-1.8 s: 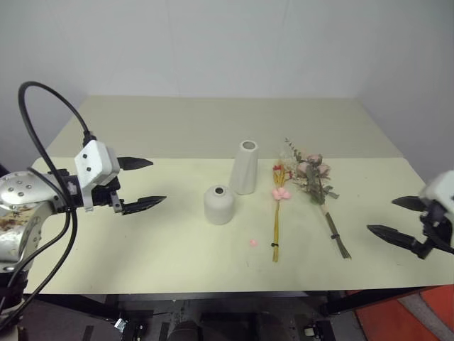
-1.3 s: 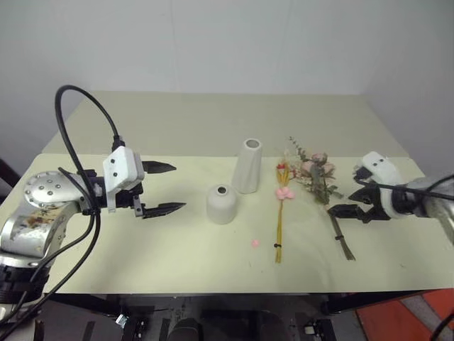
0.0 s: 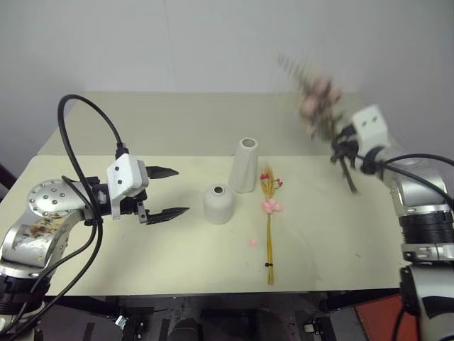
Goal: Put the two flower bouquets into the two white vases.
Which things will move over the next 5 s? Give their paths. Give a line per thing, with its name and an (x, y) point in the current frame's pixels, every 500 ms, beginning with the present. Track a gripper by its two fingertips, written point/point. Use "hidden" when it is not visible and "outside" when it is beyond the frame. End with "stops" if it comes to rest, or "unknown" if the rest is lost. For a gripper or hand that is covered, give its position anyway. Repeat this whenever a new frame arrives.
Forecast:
pink rose bouquet: (323, 117) (346, 29) (311, 27) (287, 38) (276, 50) (266, 62) (261, 74) (257, 86) (251, 94) stops
left gripper: (179, 173)/(189, 208) (175, 173)/(186, 208) (173, 174)/(184, 208) (172, 175)/(183, 209) (172, 175)/(184, 209) (170, 171)/(182, 205) (169, 168)/(182, 202) (166, 168)/(179, 202) (156, 171)/(170, 206) (154, 176)/(167, 210) (151, 179)/(164, 213)
right gripper: (336, 142)/(333, 144) (331, 60)/(327, 61) (293, 58)/(289, 59) (270, 75)/(267, 76) (261, 87)/(257, 89) (253, 98)/(250, 100) (248, 108)/(244, 110) (267, 130)/(252, 135) (299, 165)/(274, 178) (285, 200)/(262, 211) (268, 229)/(256, 235)

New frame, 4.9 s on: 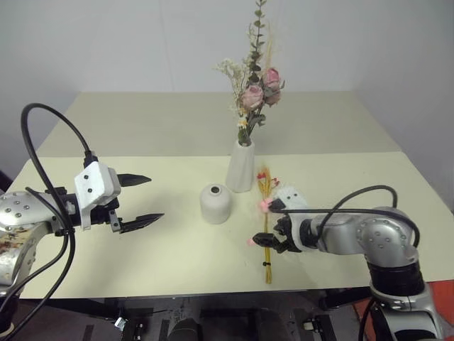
yellow wheat bouquet: (267, 218) (271, 219) (334, 132) (339, 73) (279, 69) (237, 73) (228, 84) (226, 91) (223, 99) (223, 103) (222, 107)
left gripper: (152, 180)/(165, 214) (151, 179)/(164, 213) (149, 173)/(163, 207) (145, 172)/(159, 206) (139, 176)/(154, 210) (136, 178)/(151, 212) (137, 177)/(152, 211) stops
right gripper: (273, 227)/(253, 238) (269, 228)/(266, 231) (321, 165)/(317, 168) (318, 124)/(314, 125) (260, 123)/(256, 124) (222, 127)/(219, 128) (216, 135)/(214, 137) (216, 140)/(214, 141) (216, 145)/(213, 147) (216, 149)/(213, 150) (215, 152)/(212, 153)

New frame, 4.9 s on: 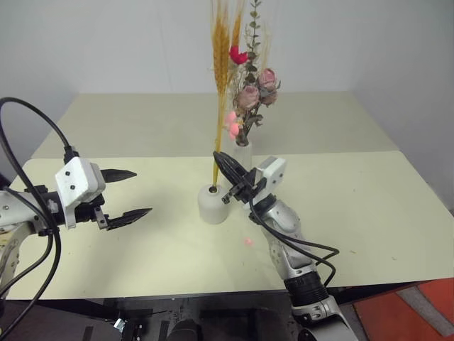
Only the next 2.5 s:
yellow wheat bouquet: (223, 107) (220, 109) (219, 115) (215, 131) (218, 133) (220, 133)
right gripper: (216, 151)/(213, 153) (214, 153)/(212, 155) (216, 154)/(210, 158) (233, 158)/(214, 174) (301, 178)/(281, 207) (392, 171)/(368, 207)

